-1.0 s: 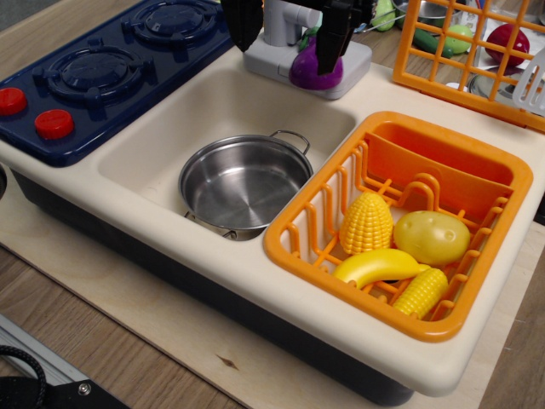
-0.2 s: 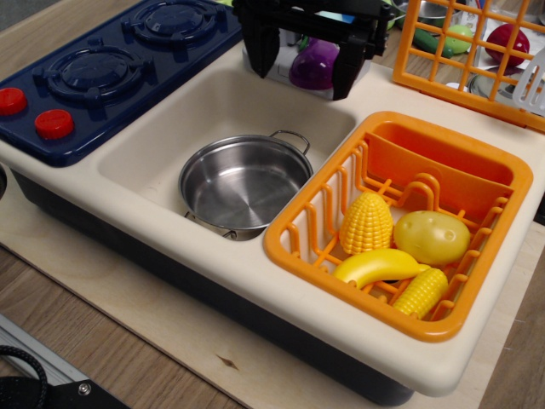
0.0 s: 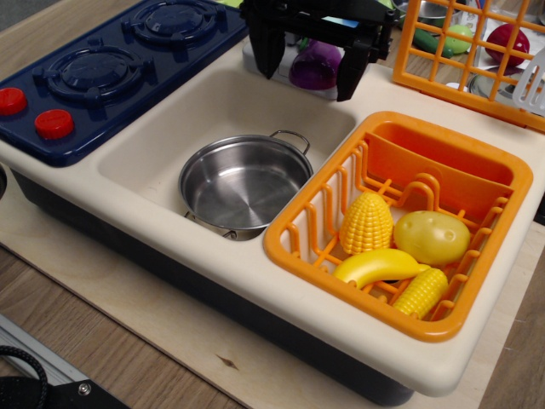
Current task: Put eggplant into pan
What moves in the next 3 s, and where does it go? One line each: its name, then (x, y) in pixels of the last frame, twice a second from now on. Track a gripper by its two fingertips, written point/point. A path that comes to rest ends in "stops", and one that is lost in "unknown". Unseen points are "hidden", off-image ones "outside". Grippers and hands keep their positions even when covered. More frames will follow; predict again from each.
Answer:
purple toy eggplant: (316, 62) (316, 62) (320, 64) (285, 106) (259, 143) (250, 172) (240, 200)
black robot gripper: (269, 79)/(342, 101) (279, 78)/(346, 101) (290, 79)/(347, 96) (252, 121)/(314, 140) (220, 149)/(287, 170) (199, 156)/(270, 177) (177, 163)/(254, 185)

